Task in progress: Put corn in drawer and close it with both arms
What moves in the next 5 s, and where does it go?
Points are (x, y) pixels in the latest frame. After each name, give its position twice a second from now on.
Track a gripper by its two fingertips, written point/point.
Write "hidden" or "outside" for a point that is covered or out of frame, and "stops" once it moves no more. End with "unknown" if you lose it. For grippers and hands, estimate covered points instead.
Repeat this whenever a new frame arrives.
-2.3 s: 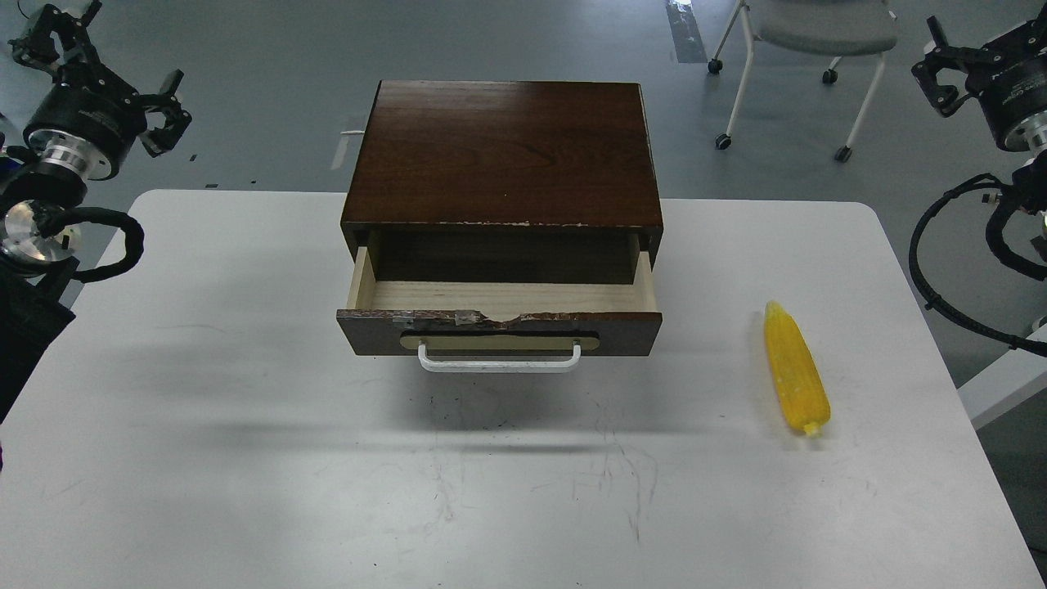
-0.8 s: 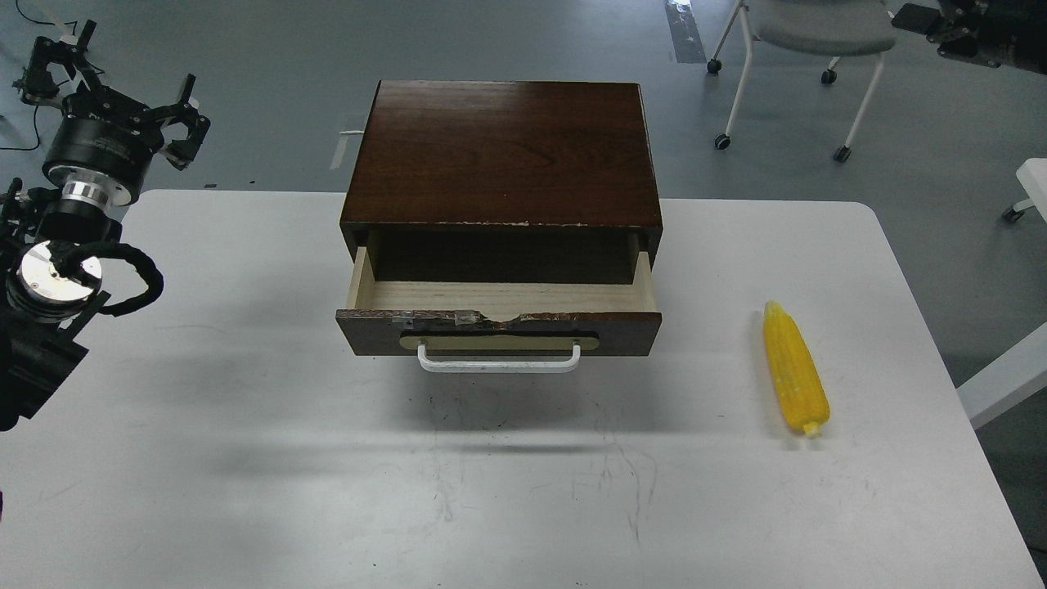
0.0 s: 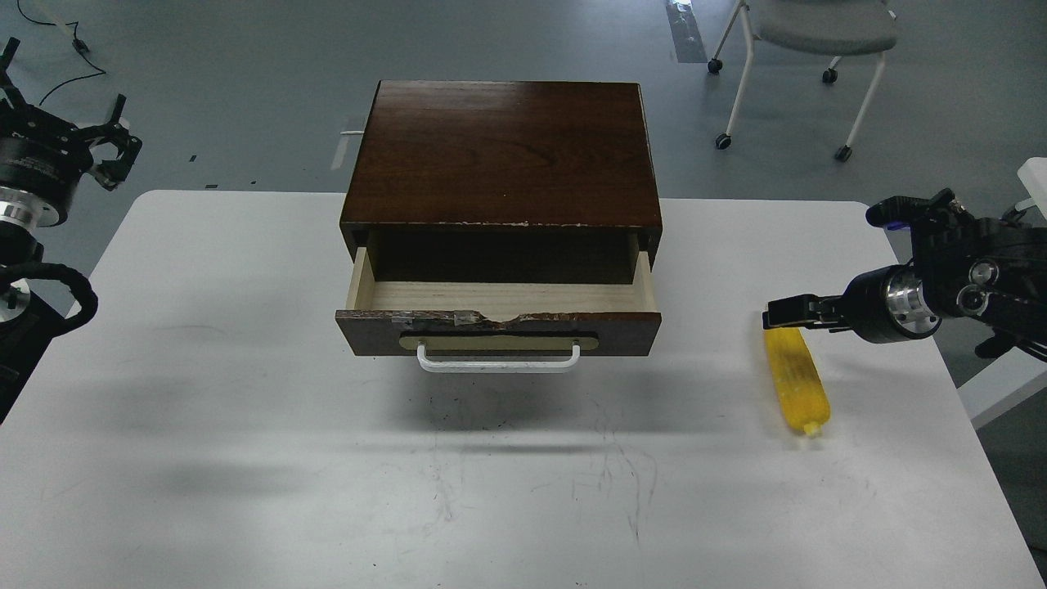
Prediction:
yellow corn cob: (797, 370) (798, 370) (789, 195) (633, 99) (543, 159) (490, 252) (468, 278) stops
robot's left gripper: (4, 40)/(104, 90) outside/(92, 87) outside/(86, 99) outside/(80, 103) outside/(74, 103) outside/(68, 99) outside/(57, 77) outside/(22, 8) outside (474, 168)/(474, 168) (529, 311)/(529, 311)
robot's right gripper: (767, 322)/(827, 328) (786, 358)/(796, 358) (804, 184)/(808, 184) (595, 72)/(597, 70) (475, 250)/(476, 231) (478, 294)/(480, 227) (456, 256)/(478, 175) (526, 1)/(583, 22) outside outside outside/(881, 50)

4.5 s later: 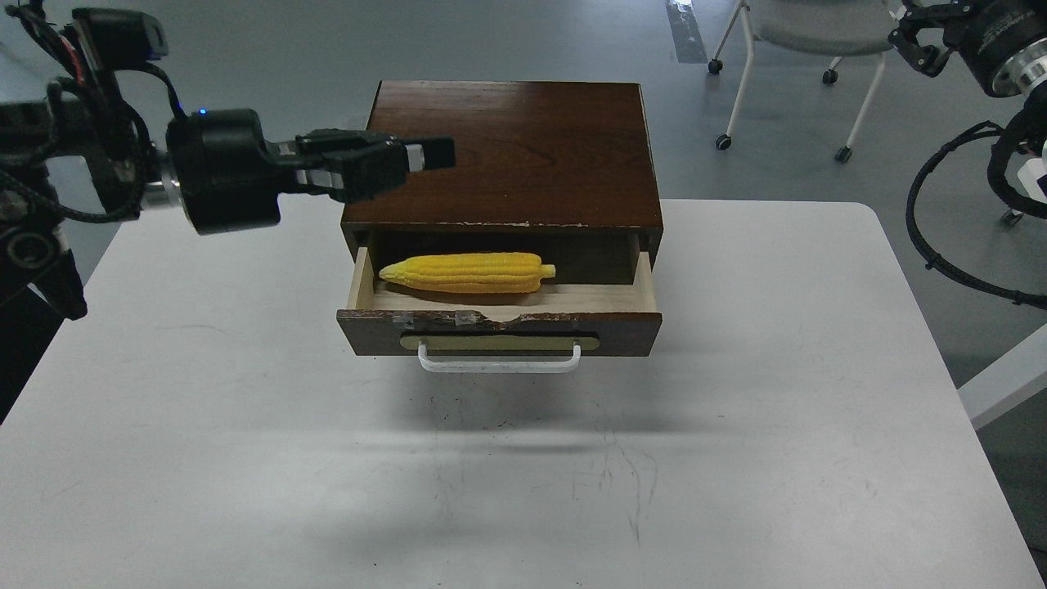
yellow corn cob: (468, 272) (468, 272) (468, 272) (468, 272) (466, 260) (465, 248) (465, 242) hidden hidden hidden hidden
wooden drawer with white handle: (501, 299) (501, 299) (501, 299) (501, 299) (499, 289) (498, 275) (500, 263) (501, 256) stops
robot's left gripper: (480, 180)/(480, 180) (530, 313)/(530, 313) (478, 375)/(478, 375) (462, 381)/(462, 381) (443, 345)/(443, 345) (426, 322)/(426, 322) (424, 308)/(424, 308) (432, 293)/(432, 293) (438, 284)/(438, 284) (488, 189)/(483, 186) outside
robot's right gripper: outside outside/(881, 52) outside/(874, 49) stops

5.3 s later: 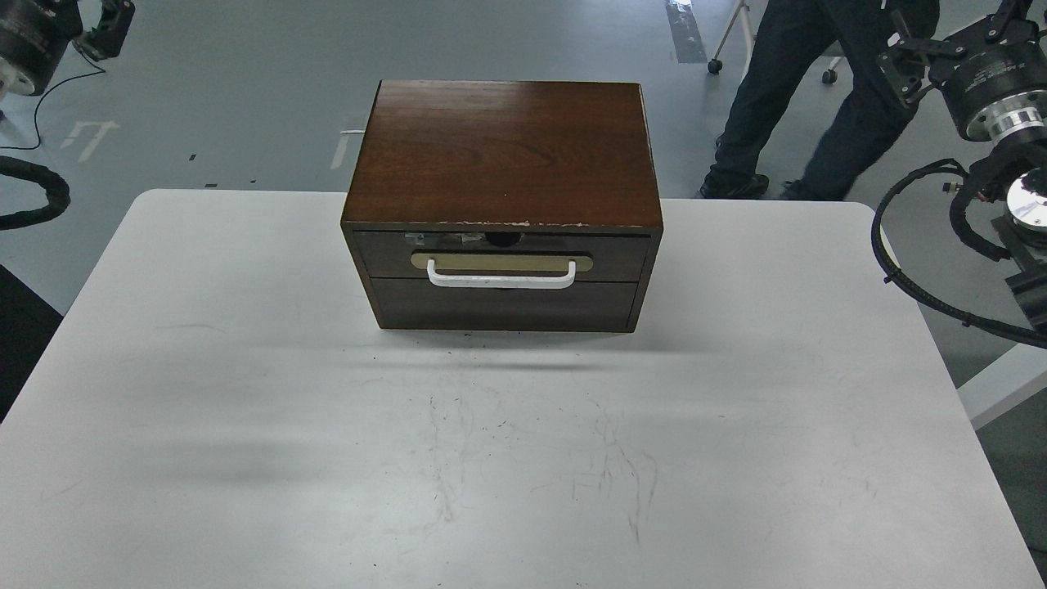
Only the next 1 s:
robot's left gripper: outside outside/(120, 41) (68, 55)/(151, 106)
robot's right gripper: outside/(908, 11) (950, 35)/(859, 59) (941, 50)/(852, 80)

